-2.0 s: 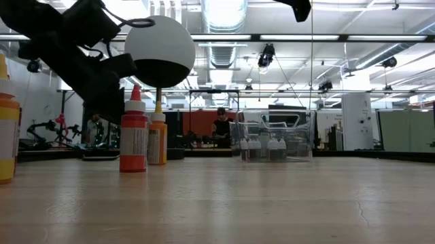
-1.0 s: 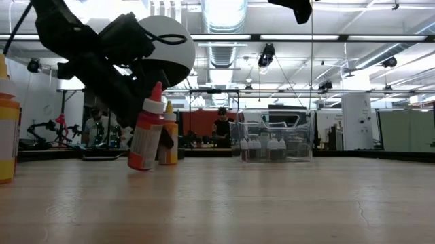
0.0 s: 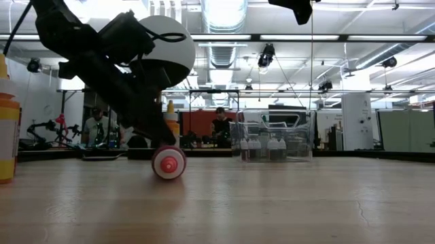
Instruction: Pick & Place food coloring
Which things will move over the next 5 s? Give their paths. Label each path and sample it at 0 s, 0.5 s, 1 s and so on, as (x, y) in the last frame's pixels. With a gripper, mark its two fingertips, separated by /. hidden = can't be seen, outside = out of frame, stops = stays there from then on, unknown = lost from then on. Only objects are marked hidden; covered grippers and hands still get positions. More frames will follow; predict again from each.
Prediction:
orange food coloring bottle: (170, 138) (171, 136) (191, 99) (210, 45) (217, 3) hidden hidden hidden hidden hidden hidden
robot's left gripper: (176, 133)/(182, 131) (179, 131)/(183, 129) (196, 96)/(199, 94) (209, 43)/(211, 38) outside outside outside outside outside outside outside
robot's right gripper: outside/(268, 1) outside/(268, 0) outside outside outside outside outside outside outside outside outside

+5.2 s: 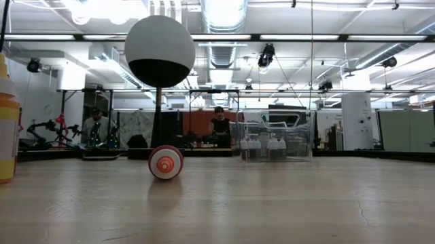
orange food coloring bottle: hidden hidden hidden (249, 47) (257, 73) (266, 99) (259, 117) (258, 128) (253, 117) (247, 112) (242, 122)
robot's right gripper: outside outside (246, 11)/(249, 15) (240, 38)/(244, 41) (244, 65)/(248, 67) (257, 86)/(263, 88) (252, 105)/(258, 107) (249, 116)/(255, 117) (248, 103)/(253, 104) (243, 95)/(248, 97) (230, 104)/(234, 105)

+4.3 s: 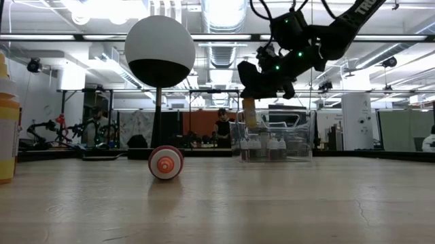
orange food coloring bottle: (249, 109) (243, 119) (239, 128) (240, 134) stops
robot's left gripper: outside outside outside outside outside outside outside outside (193, 23)/(180, 22) (196, 54)/(176, 56) (192, 98)/(171, 100)
robot's right gripper: (242, 96)/(247, 98) (235, 100)/(240, 101) (230, 112)/(234, 113) (229, 119)/(234, 119) (230, 120)/(237, 121) (230, 100)/(236, 101) (246, 36)/(249, 41) outside/(273, 7) outside/(278, 0) outside outside

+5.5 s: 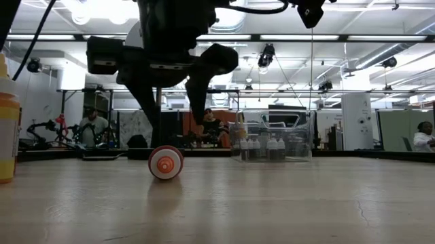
red food coloring bottle: (165, 163) (165, 163) (164, 163) (164, 163) (193, 147) (253, 86) (287, 37) (294, 3) hidden hidden hidden
robot's left gripper: (206, 105)/(175, 109) (191, 127)/(156, 131) (200, 138)/(165, 146) (193, 146)/(161, 152) (199, 141)/(187, 144) (249, 82)/(244, 82) (271, 39)/(273, 36) (279, 4)/outside outside outside outside

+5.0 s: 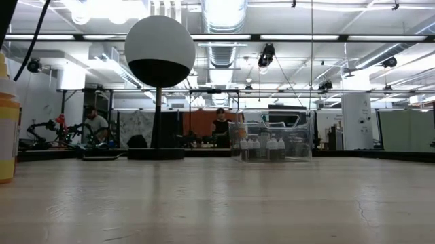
red food coloring bottle: hidden hidden hidden hidden hidden hidden hidden hidden (299, 7) (292, 40) (282, 60)
robot's right gripper: outside outside outside outside outside outside outside outside (292, 1)/(292, 6) (285, 38)/(287, 42) (274, 60)/(276, 63)

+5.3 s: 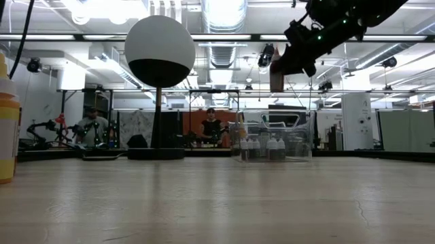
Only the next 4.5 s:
red food coloring bottle: (277, 73) (277, 86) (279, 98) (280, 106) (274, 111) (271, 117) (272, 124) (272, 130) (273, 136) (273, 136)
robot's right gripper: (270, 71)/(273, 74) (267, 87)/(270, 89) (277, 98)/(279, 100) (275, 105)/(277, 107) (268, 115)/(270, 116) (266, 115)/(268, 115) (266, 128)/(269, 128) stops

